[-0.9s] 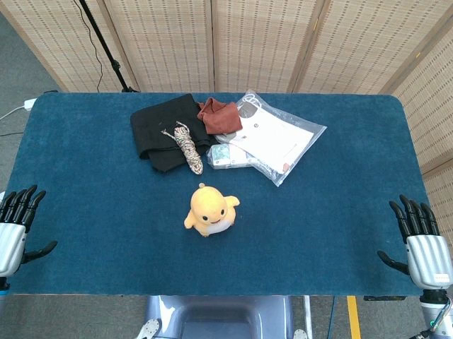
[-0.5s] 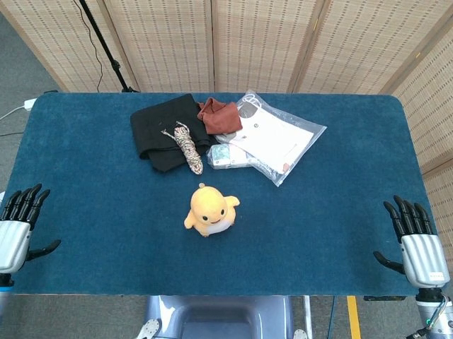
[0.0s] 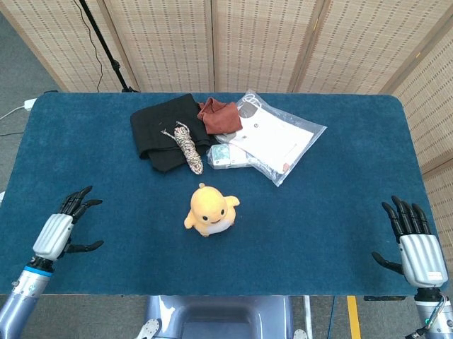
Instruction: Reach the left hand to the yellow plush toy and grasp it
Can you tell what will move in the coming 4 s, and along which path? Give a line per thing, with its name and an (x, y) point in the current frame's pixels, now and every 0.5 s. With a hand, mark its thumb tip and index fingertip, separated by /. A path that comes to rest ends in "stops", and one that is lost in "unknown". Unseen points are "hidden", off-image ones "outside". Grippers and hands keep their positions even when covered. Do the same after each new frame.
left hand: (103, 242)/(102, 201) (137, 240)/(139, 205) (162, 235)/(163, 207) (177, 234)/(178, 209) (185, 230)/(186, 212) (189, 229)/(189, 215) (188, 227)/(188, 215) (187, 225)/(186, 214) (185, 225)/(185, 213)

